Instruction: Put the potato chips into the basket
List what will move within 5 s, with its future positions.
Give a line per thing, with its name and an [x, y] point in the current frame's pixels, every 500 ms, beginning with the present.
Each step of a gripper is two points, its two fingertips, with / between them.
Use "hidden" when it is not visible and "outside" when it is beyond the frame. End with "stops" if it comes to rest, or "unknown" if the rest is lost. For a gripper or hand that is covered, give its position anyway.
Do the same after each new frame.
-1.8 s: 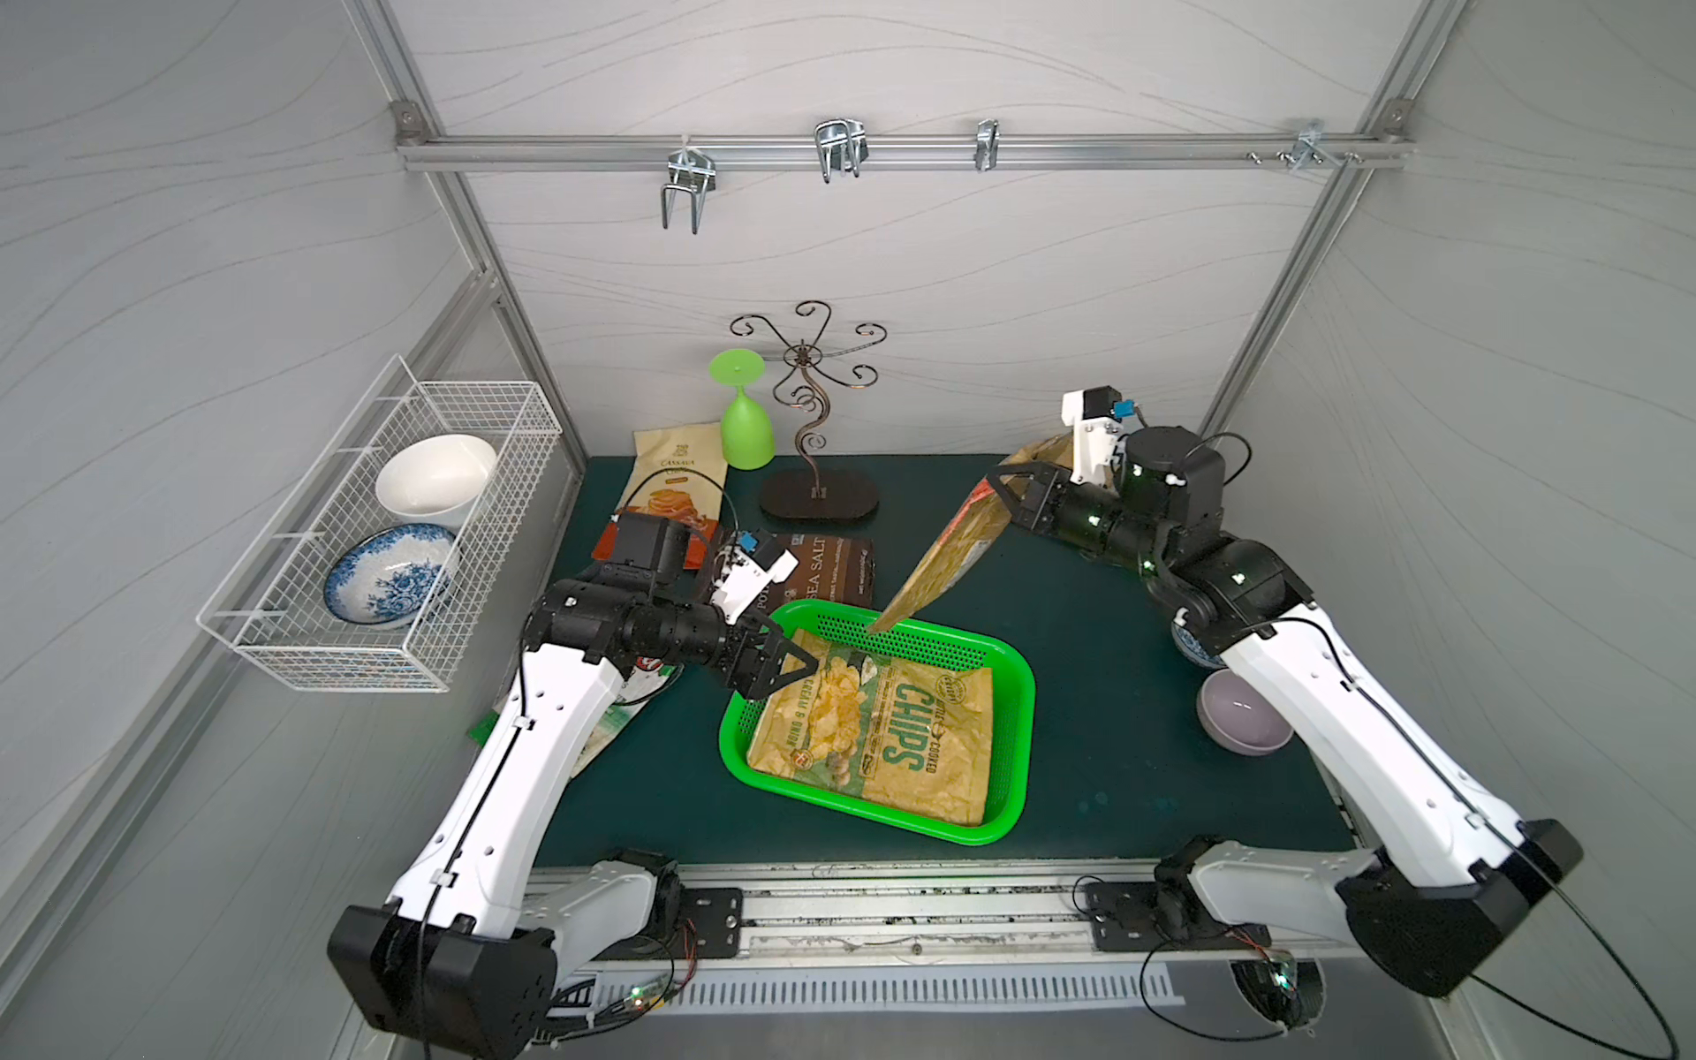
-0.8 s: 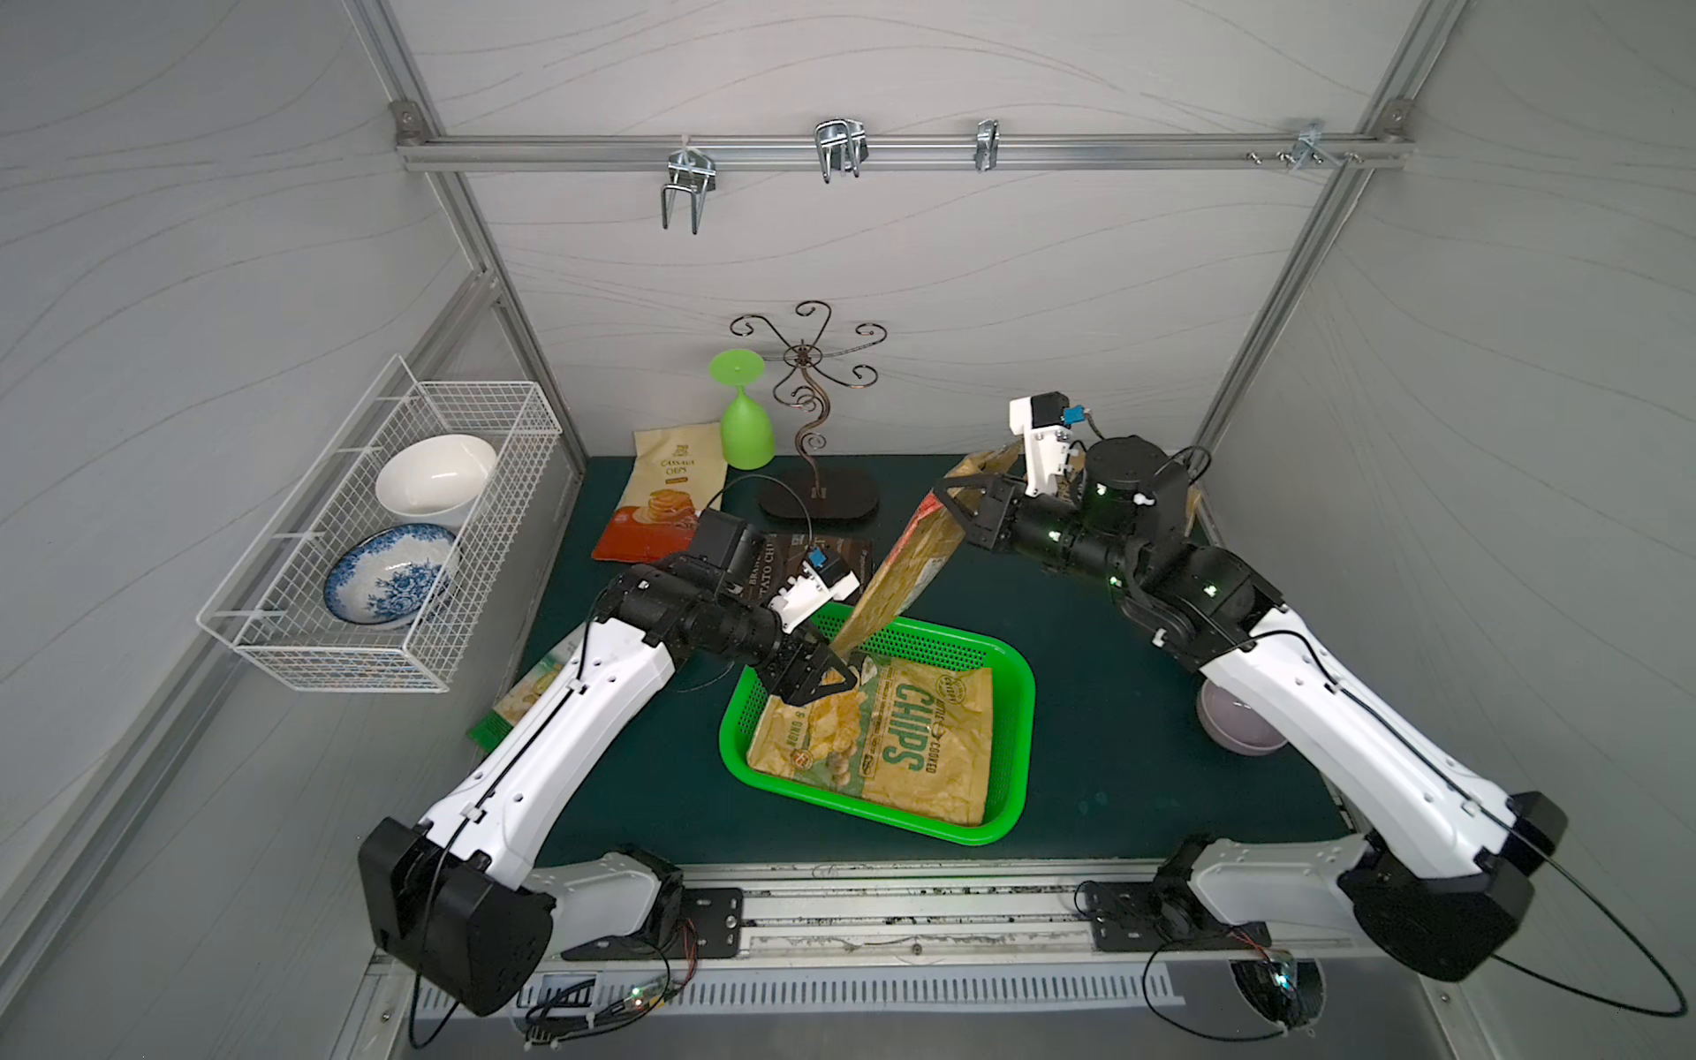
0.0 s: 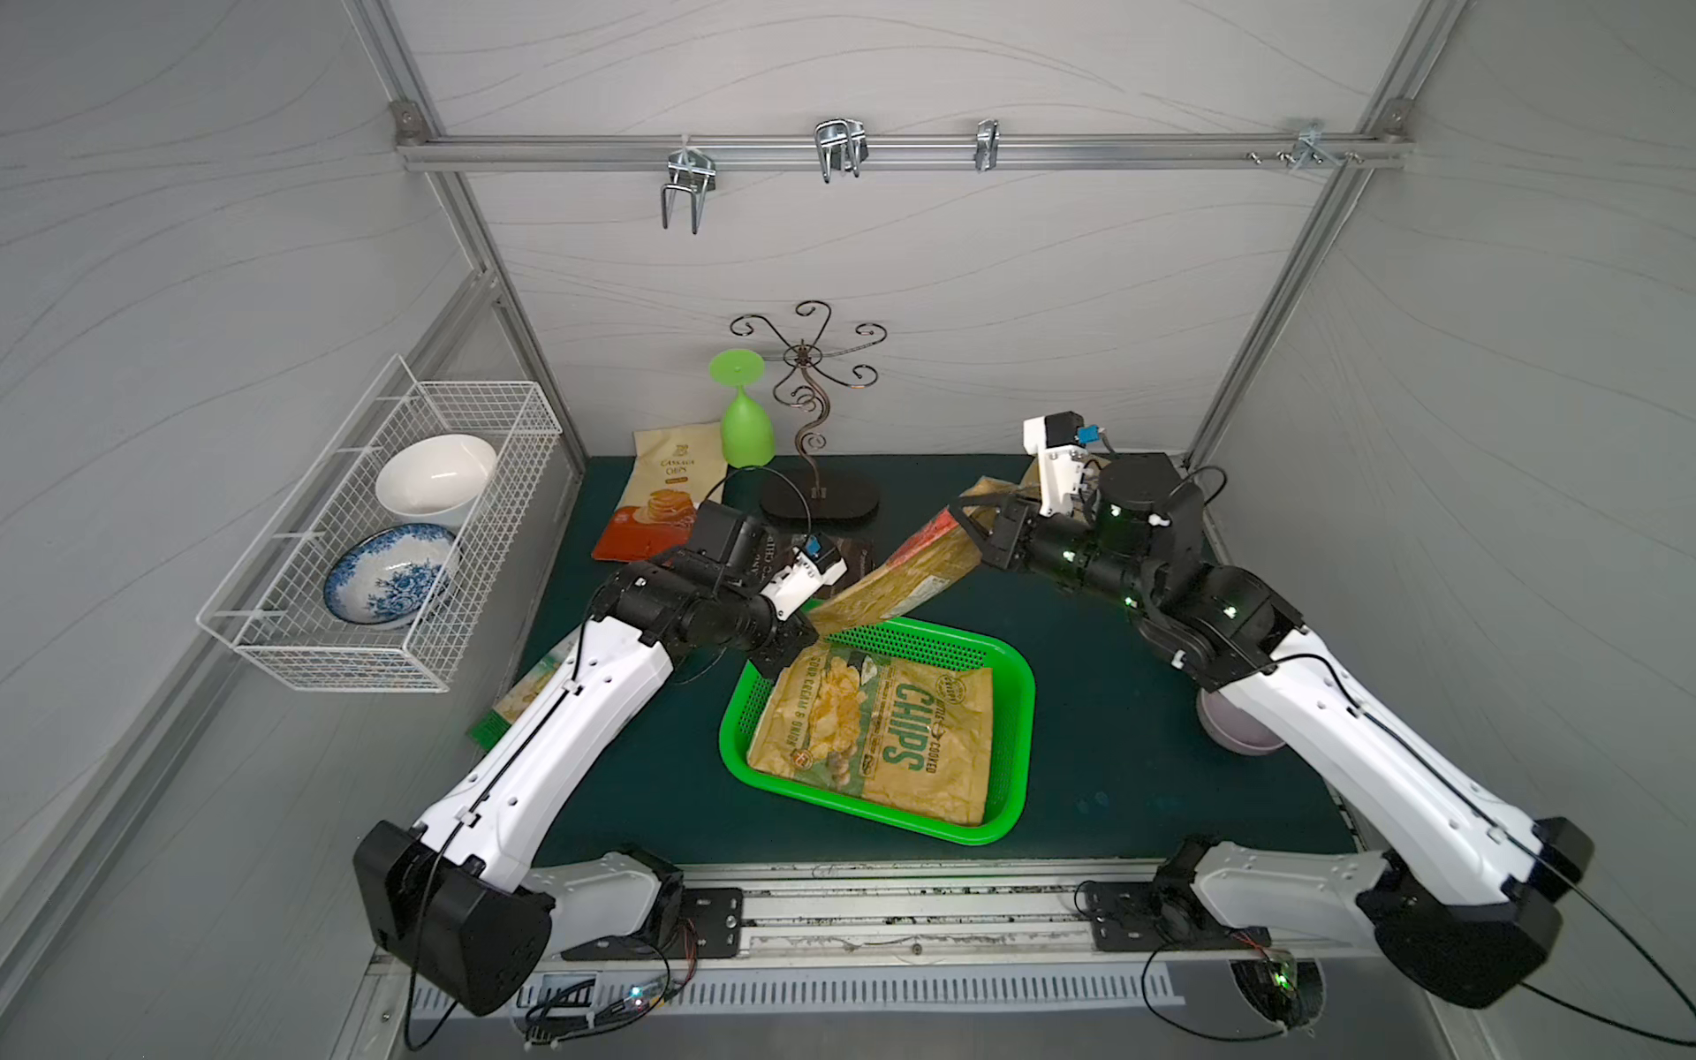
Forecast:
tan and red chips bag: [912, 570] [901, 622] [888, 634] [883, 632] [887, 646] [856, 711] [847, 729] stops
robot's left gripper: [815, 638]/[816, 639] [781, 599]/[782, 599] [781, 592]/[782, 593] [778, 582]/[779, 583] [783, 599]/[784, 600] [766, 645]/[786, 680] [764, 663]/[781, 699] [731, 645]/[763, 665] stops
robot's right gripper: [951, 506]/[952, 507] [964, 584]/[965, 584] [955, 605]/[956, 605] [948, 609]/[949, 610] [949, 632]/[953, 633] [969, 646]/[988, 647] [952, 658]/[973, 657] [945, 728]/[972, 728] [941, 781]/[979, 786] [925, 783]/[961, 789] [945, 754]/[949, 755]

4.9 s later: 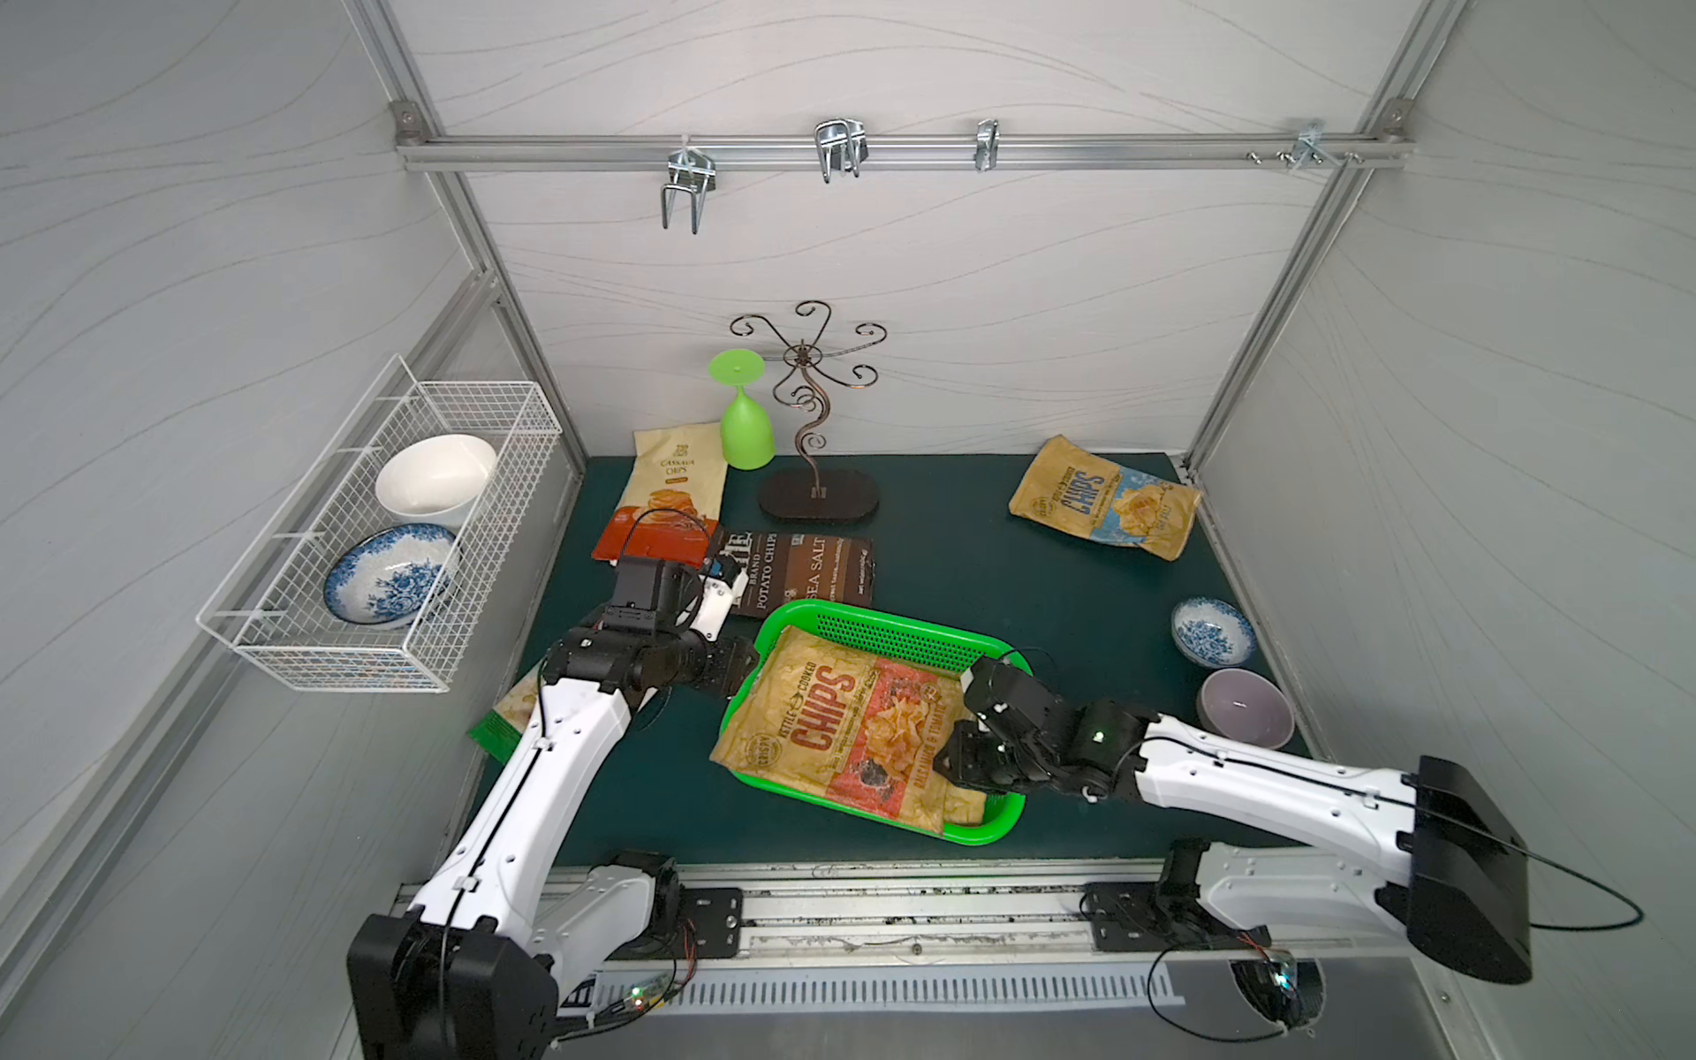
robot's left gripper: [723, 647]/[757, 659] [723, 647]/[757, 659] [740, 658]/[770, 674] [770, 704]/[788, 731] [777, 706]/[795, 733] [774, 675]/[795, 701] [776, 673]/[796, 699] [775, 662]/[795, 689] [773, 647]/[801, 683] [729, 673]/[770, 699] [728, 684]/[770, 707]
robot's right gripper: [937, 764]/[947, 766] [967, 728]/[969, 728] [969, 706]/[1000, 709] [943, 715]/[974, 713] [938, 717]/[970, 715] [933, 718]/[964, 717] [930, 722]/[962, 720] [928, 727]/[959, 724] [946, 698]/[978, 698] [1072, 577]/[1102, 601] [1150, 538]/[1176, 568]

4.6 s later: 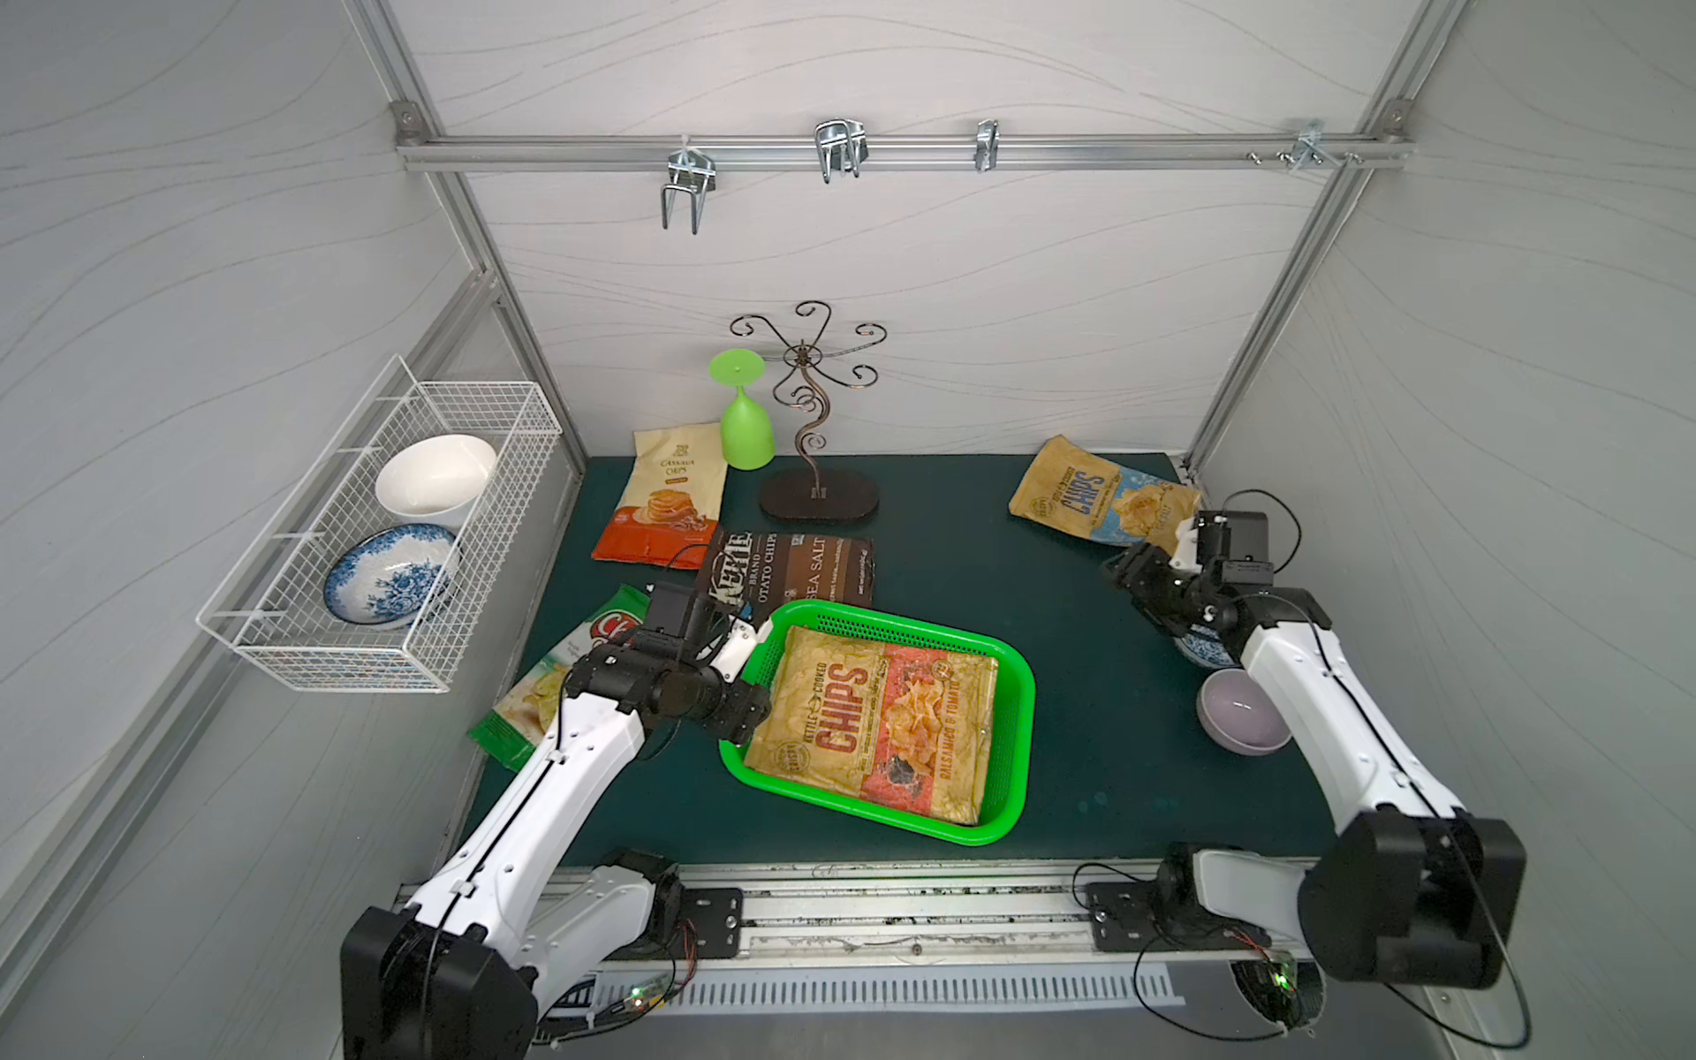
tan and blue chips bag: [1102, 501] [1102, 501] [1102, 501] [1103, 500] [1107, 497] [1117, 486] [1088, 474] [1011, 523] [914, 594] [816, 657] [811, 641]
robot's left gripper: [728, 686]/[769, 711] [728, 683]/[769, 706] [727, 682]/[769, 705] [727, 679]/[769, 702] [727, 678]/[769, 702] [707, 673]/[756, 694] [710, 672]/[757, 693] [736, 631]/[776, 663] [736, 638]/[776, 671] [671, 653]/[720, 657] [654, 660]/[705, 659]
robot's right gripper: [1100, 566]/[1129, 595] [1155, 531]/[1180, 560] [1180, 539]/[1199, 568] [1169, 526]/[1183, 553] [1171, 521]/[1172, 523] [1183, 434]/[1184, 435] [1179, 403]/[1180, 404] [1075, 452]/[1076, 453] [951, 522]/[952, 522] [852, 563]/[853, 562] [835, 550]/[836, 549]

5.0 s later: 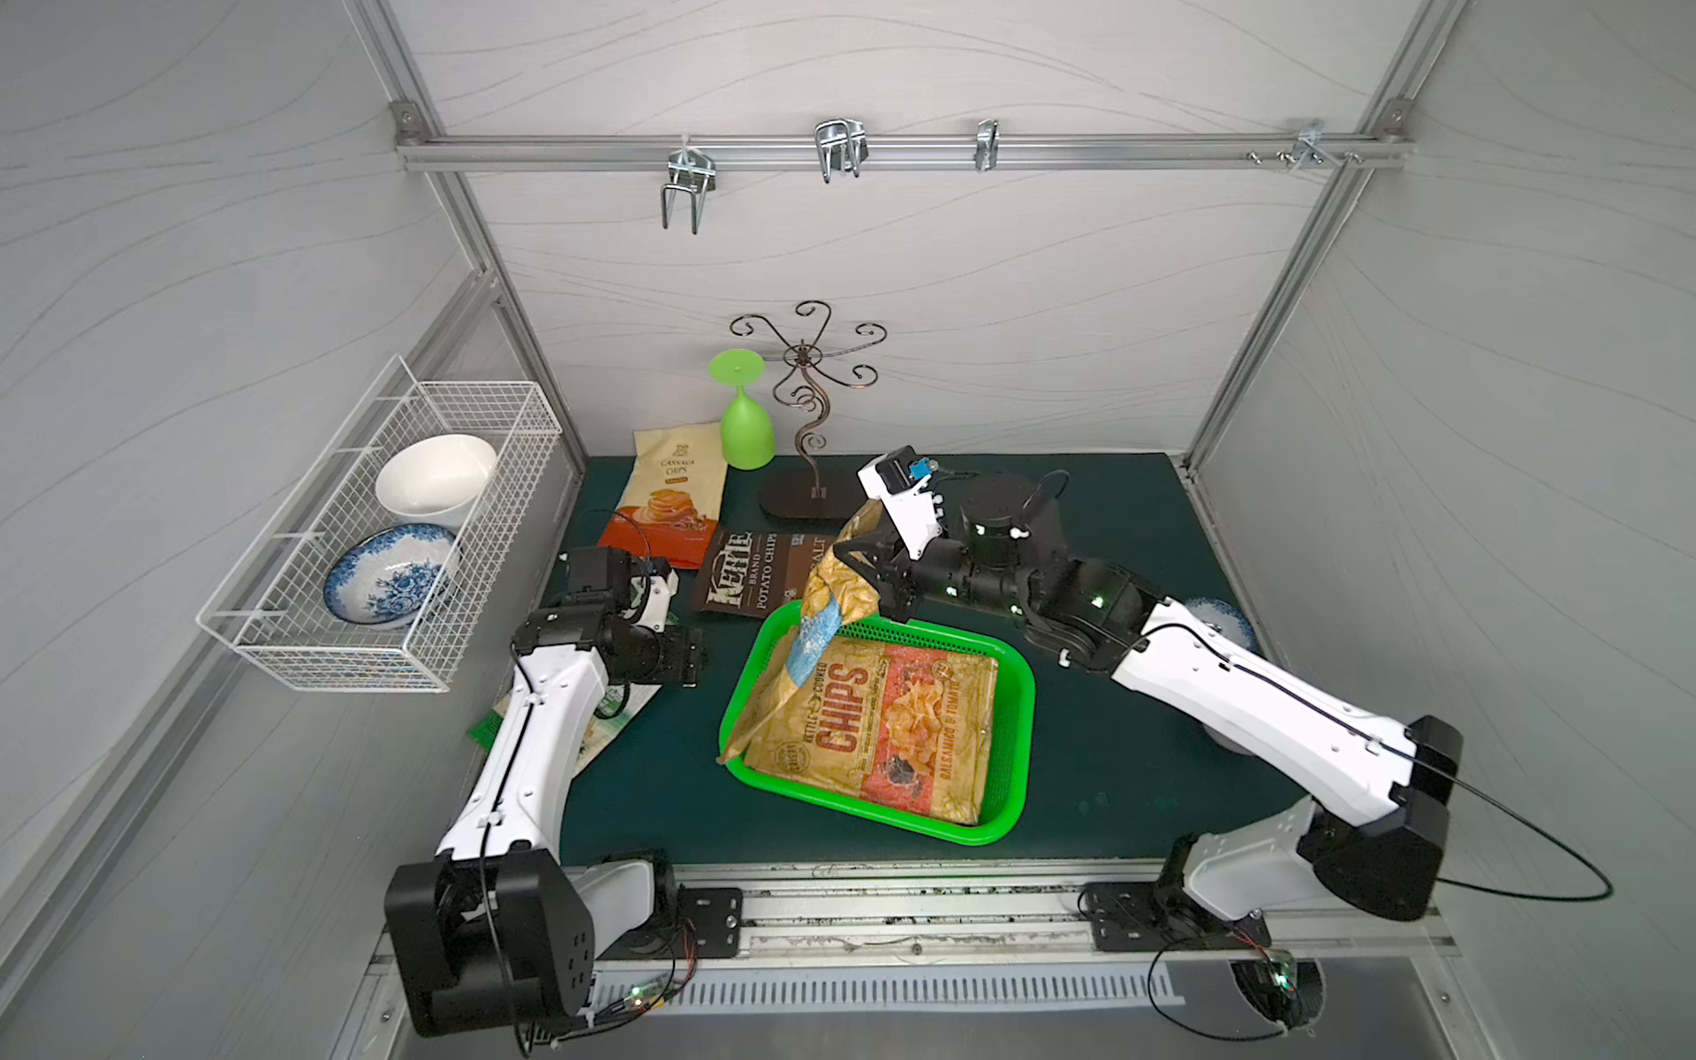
tan and blue chips bag: [811, 641] [811, 630] [816, 644] [834, 678] [854, 690] [866, 708] stops
robot's left gripper: [654, 660]/[705, 659] [653, 660]/[704, 659] [654, 660]/[704, 659] [654, 661]/[704, 659] [660, 660]/[709, 659] [667, 660]/[715, 658] [685, 658]/[726, 658] [758, 669]/[767, 674] [787, 656]/[795, 661] [773, 662]/[785, 669] [729, 614]/[757, 623]
robot's right gripper: [835, 550]/[836, 549] [835, 540]/[836, 539] [835, 554]/[837, 552] [845, 615]/[846, 614] [896, 672]/[911, 656] [982, 682]/[1026, 653] [938, 691]/[979, 670] [912, 684]/[937, 675] stops

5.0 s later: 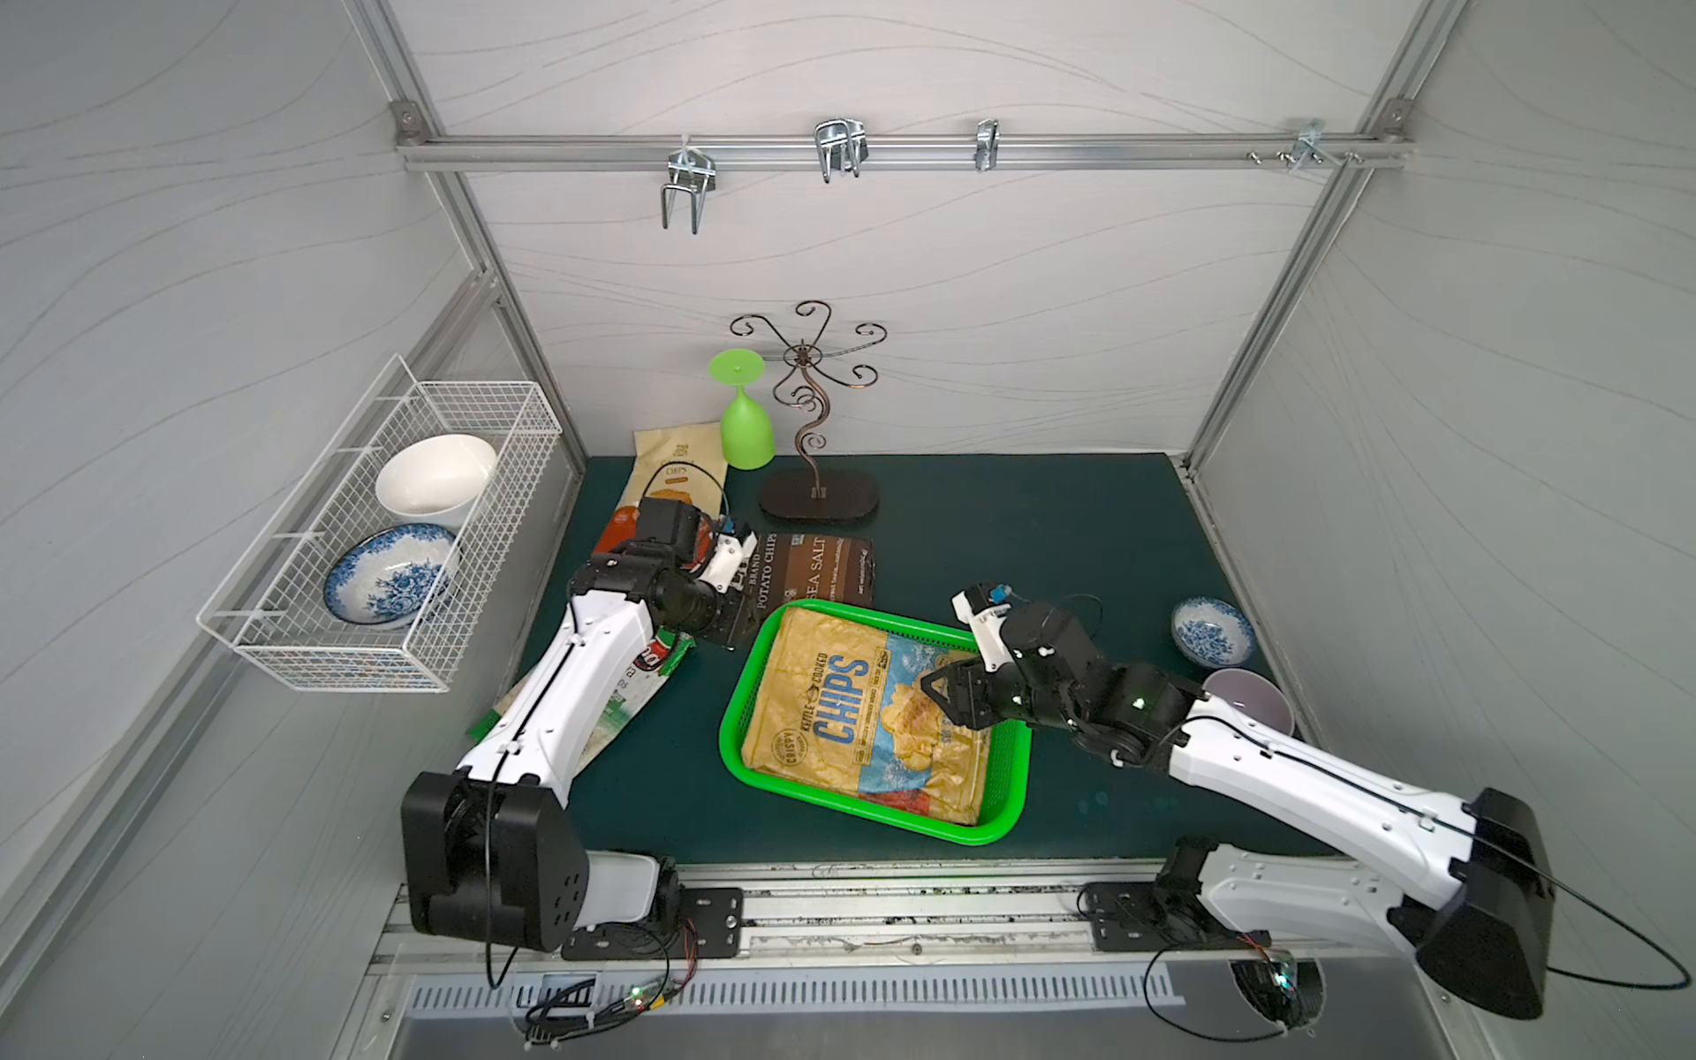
brown Kettle chips bag: [787, 575] [787, 575] [787, 575] [787, 575] [787, 575] [787, 575] [788, 571] [788, 564] [773, 556] [763, 564] [827, 559]
robot's left gripper: [729, 614]/[757, 623] [686, 596]/[718, 596] [687, 566]/[714, 565] [692, 578]/[719, 577] [704, 592]/[728, 591] [711, 592]/[731, 590] [722, 595]/[723, 595] [723, 557]/[724, 557] [740, 529]/[742, 529] [764, 511]/[764, 511] [796, 498]/[797, 499]
robot's right gripper: [923, 684]/[950, 676] [926, 690]/[955, 681] [936, 686]/[965, 678] [949, 689]/[978, 681] [950, 690]/[980, 681] [951, 691]/[980, 682] [950, 690]/[979, 681] [950, 690]/[980, 681] [955, 690]/[985, 681] [966, 685]/[996, 677] [973, 682]/[1005, 673]

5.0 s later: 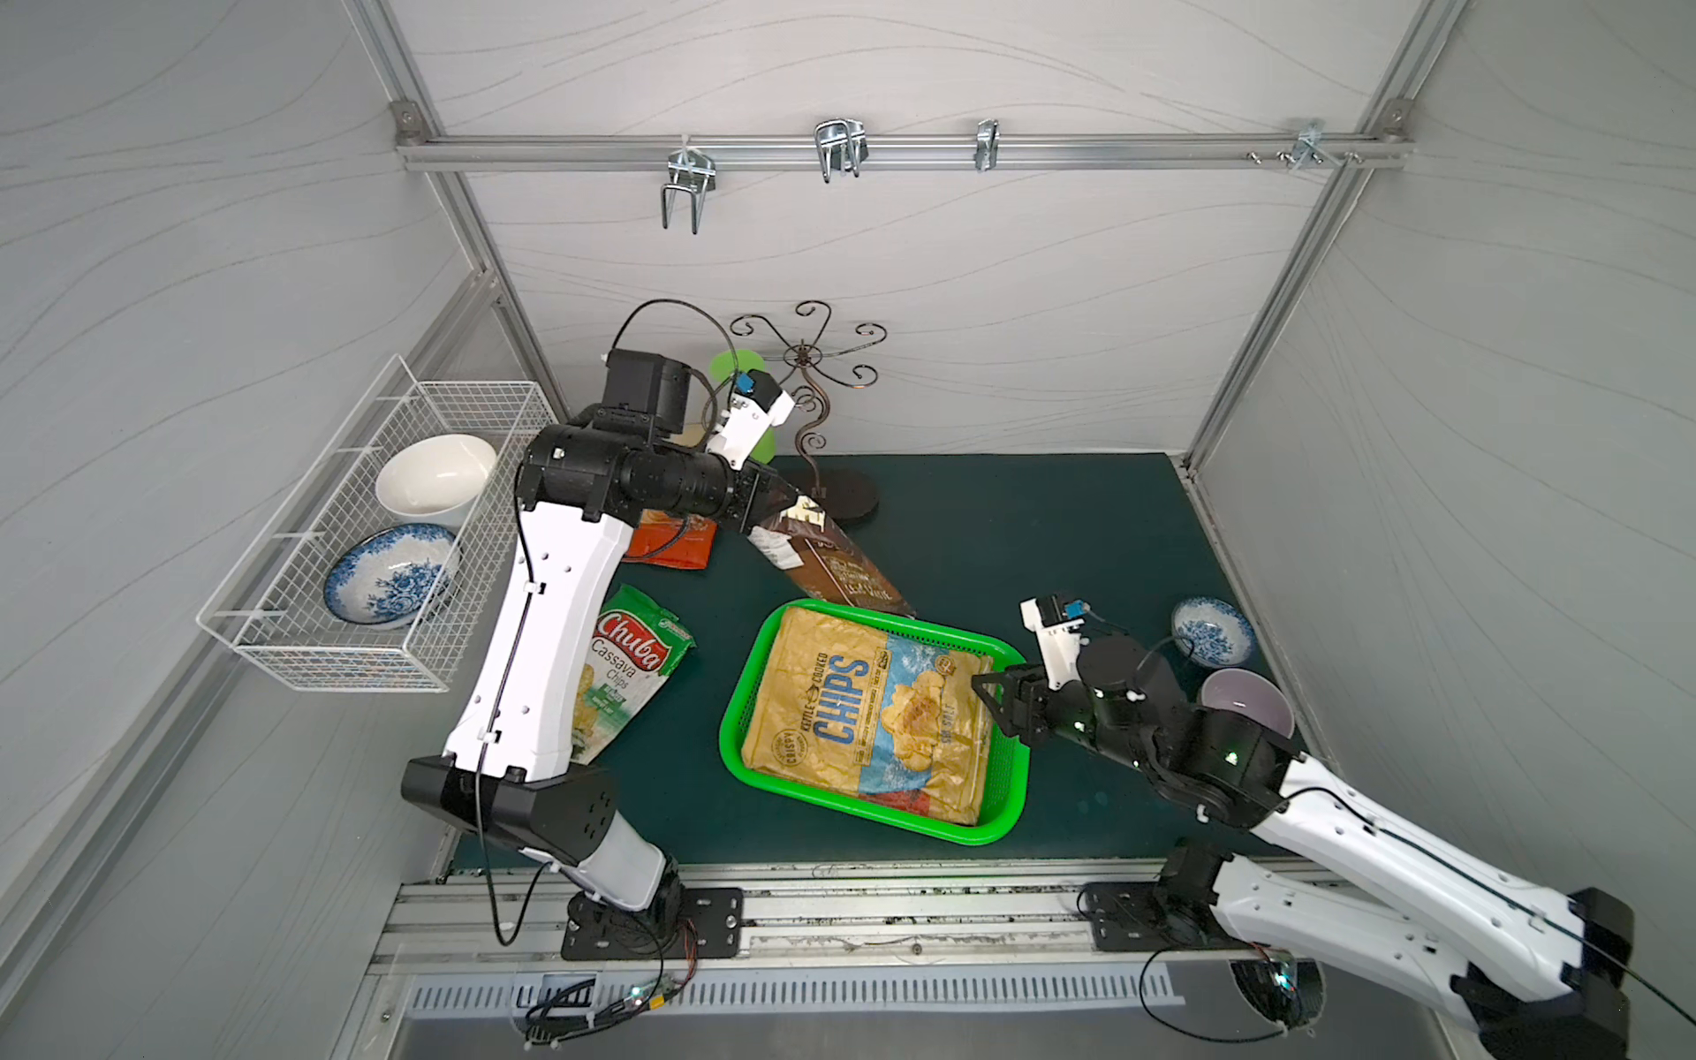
brown Kettle chips bag: [827, 559] [880, 628] [928, 702] [970, 715] [977, 715] [984, 715] [977, 711] [966, 706] [950, 700] [925, 689] [925, 689]
robot's left gripper: [796, 498]/[798, 499] [864, 562]/[864, 563] [939, 622]/[940, 623] [985, 654]/[985, 655] [981, 653]/[980, 655] [1005, 650]/[1004, 652] [1014, 664]/[1014, 666] [1004, 659]/[1004, 660] [908, 616]/[912, 646] [800, 564]/[819, 612] [842, 537]/[864, 572]
robot's right gripper: [973, 682]/[1005, 673] [990, 680]/[1024, 667] [1014, 700]/[1046, 692] [1083, 697]/[1113, 695] [1084, 703]/[1115, 700] [1084, 703]/[1115, 701] [1080, 703]/[1111, 701] [1080, 703]/[1111, 701] [1068, 705]/[1100, 703] [1017, 713]/[1050, 707] [941, 694]/[975, 686]

